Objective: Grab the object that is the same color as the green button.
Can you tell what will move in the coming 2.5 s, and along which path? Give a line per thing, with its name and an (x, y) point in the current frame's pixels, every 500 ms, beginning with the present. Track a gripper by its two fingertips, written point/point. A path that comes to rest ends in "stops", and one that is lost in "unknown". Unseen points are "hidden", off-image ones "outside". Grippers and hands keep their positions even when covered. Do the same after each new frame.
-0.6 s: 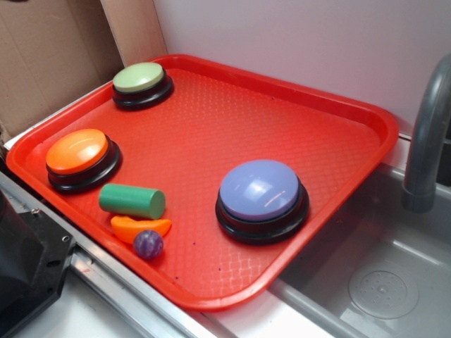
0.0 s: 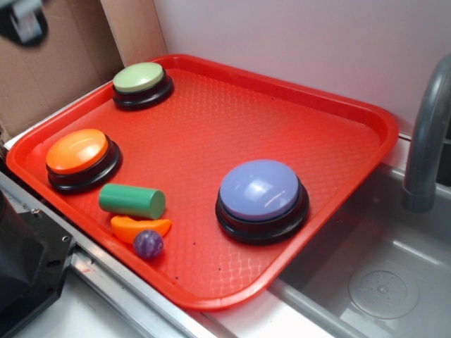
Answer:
green cylinder: (133, 201) (133, 201) (133, 201) (142, 193) (148, 185) (153, 178)
orange toy fruit slice: (140, 230) (140, 230) (140, 230) (152, 228) (158, 228) (163, 228)
black robot gripper: (30, 44)/(44, 0) (69, 146)/(87, 83) (104, 213)/(135, 148) (114, 221)/(149, 164) (118, 217)/(153, 162) (121, 210)/(156, 156)

